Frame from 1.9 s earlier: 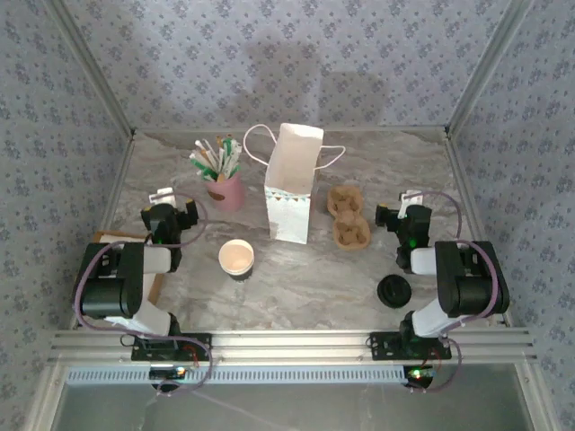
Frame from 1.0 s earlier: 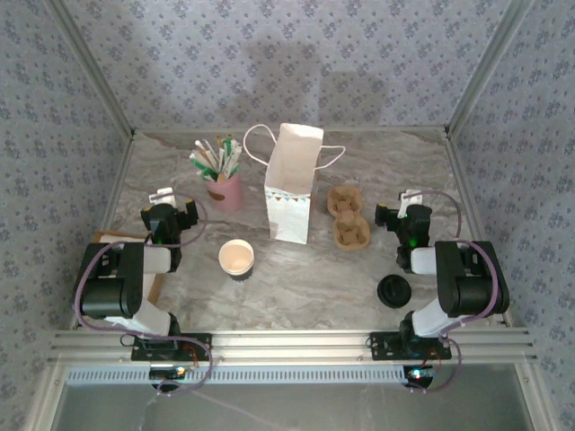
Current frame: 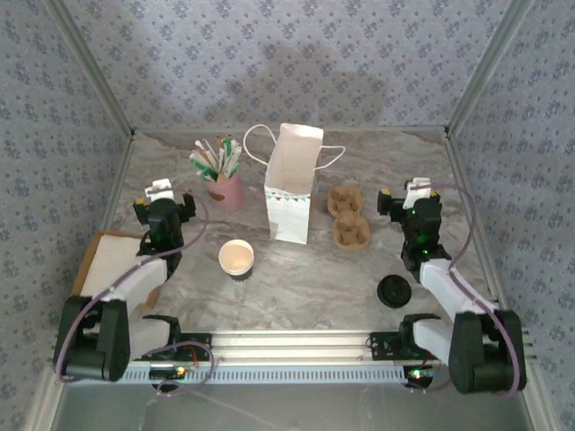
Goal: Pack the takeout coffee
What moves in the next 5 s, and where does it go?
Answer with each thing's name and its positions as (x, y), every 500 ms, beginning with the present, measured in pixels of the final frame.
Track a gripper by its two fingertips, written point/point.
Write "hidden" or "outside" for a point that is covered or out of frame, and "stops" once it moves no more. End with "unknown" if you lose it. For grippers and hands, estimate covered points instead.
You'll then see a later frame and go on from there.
robot's left gripper: (147, 199)/(180, 191) (147, 201)/(177, 187) (164, 249)/(186, 232) (198, 276)/(210, 263) (212, 286)/(219, 277) (216, 286)/(223, 276) (217, 284)/(223, 274) (217, 283)/(224, 273) (217, 282)/(224, 271) (216, 279)/(223, 268) (217, 276)/(222, 265)
robot's right gripper: (387, 190)/(421, 192) (385, 187)/(416, 195) (354, 219)/(371, 226) (307, 253)/(325, 248) (260, 250)/(275, 242) (245, 250)/(255, 243) (242, 248)/(252, 241) (246, 248)/(252, 243) stops

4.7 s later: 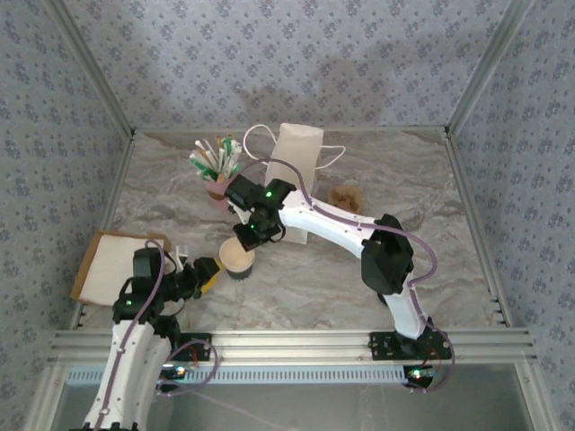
white paper cup: (237, 257) (236, 257) (234, 257) (230, 248) (224, 230) (258, 238) (308, 272) stops
black paper cup: (237, 262) (236, 262) (236, 262) (233, 261) (226, 257) stops
robot's left gripper: (216, 278)/(222, 267) (217, 273)/(221, 262) (218, 275)/(222, 266) (215, 277)/(220, 268) (211, 276)/(217, 265) (196, 266)/(211, 248) (197, 260)/(217, 245) (240, 258)/(270, 257) (254, 253)/(286, 255) (277, 251)/(309, 261) (291, 253)/(322, 266)
robot's right gripper: (250, 245)/(250, 245) (249, 246)/(249, 245) (247, 246)/(248, 246) (244, 243)/(245, 242) (237, 221)/(237, 221) (267, 219)/(268, 219) (322, 262)/(323, 261) (327, 265)/(328, 265) (318, 265)/(336, 261) (347, 254)/(382, 257) (382, 263)/(413, 280)

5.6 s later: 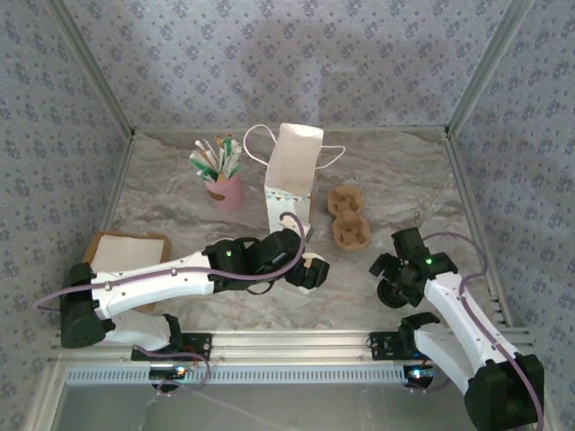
black plastic cup lid: (394, 291) (383, 283) (379, 282) (377, 280) (377, 279) (377, 278) (378, 275) (380, 274) (379, 266) (363, 258) (335, 258)
black plastic cup lid: (394, 292) (383, 284) (379, 282) stops
robot's left gripper: (291, 253)/(323, 266) (291, 252)/(323, 266) (291, 252)/(323, 265) (291, 252)/(323, 265) (290, 251)/(322, 264) (289, 251)/(321, 264) (290, 251)/(321, 264) (289, 251)/(321, 263) (287, 251)/(319, 263) (262, 245)/(294, 252) (237, 246)/(265, 246)
robot's right gripper: (378, 272)/(404, 293) (366, 263)/(389, 284) (369, 263)/(396, 279) (367, 267)/(391, 278) (370, 266)/(395, 279) (370, 269)/(396, 282) (370, 272)/(394, 283) (372, 272)/(393, 283) (372, 264)/(393, 275) (358, 253)/(379, 259) (321, 258)/(343, 255)

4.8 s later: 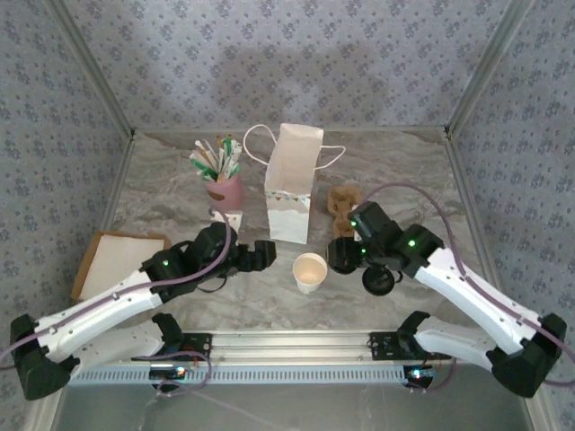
black plastic cup lid: (343, 257) (323, 261) (308, 265) (309, 267) (310, 269) stops
robot's left gripper: (243, 245)/(273, 247) (233, 250)/(260, 249) stops
robot's right gripper: (334, 254)/(356, 254) (308, 261)/(330, 255) (300, 267)/(322, 258) (302, 269)/(324, 259) (300, 270)/(322, 260) (301, 271)/(323, 261) (299, 272)/(321, 262) (299, 273)/(320, 263) (299, 274)/(321, 264) stops

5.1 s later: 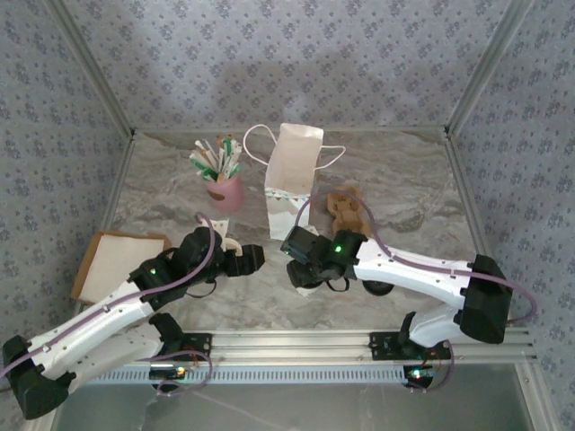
robot's left gripper: (236, 254)/(262, 252) (236, 254)/(262, 252) (236, 254)/(262, 252) (236, 254)/(262, 252) (238, 256)/(263, 254) (243, 257)/(266, 256) (265, 254)/(281, 253) (282, 258)/(295, 257) (284, 259)/(296, 257) (285, 265)/(298, 266) (287, 271)/(301, 273)
robot's right gripper: (299, 276)/(320, 268) (296, 276)/(319, 267) (295, 277)/(320, 268) (290, 282)/(318, 271) (287, 283)/(319, 269) (289, 282)/(320, 269) (292, 285)/(322, 268) (293, 287)/(320, 266) (295, 282)/(322, 261) (324, 273)/(336, 269) (329, 274)/(337, 272)

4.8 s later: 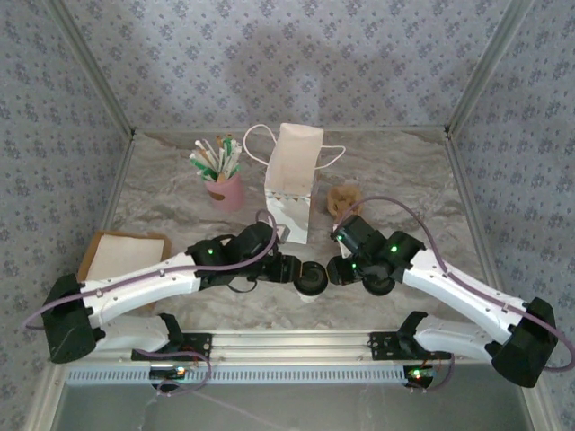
robot's left gripper: (285, 268)/(299, 269) (289, 272)/(303, 273) (293, 273)/(302, 273) (292, 273)/(301, 273) (292, 273)/(300, 274) (291, 274)/(299, 274) (291, 273)/(299, 274) (291, 274)/(300, 274) (292, 274)/(301, 274) (286, 273)/(302, 274) (263, 253)/(294, 255)
robot's right gripper: (332, 275)/(340, 273) (326, 275)/(335, 273) (325, 274)/(332, 272) (324, 276)/(331, 274) (322, 269)/(331, 267) (312, 271)/(316, 270) (313, 272)/(317, 271) (313, 274)/(318, 273) (315, 281)/(320, 279) (314, 275)/(327, 271) (319, 269)/(351, 259)

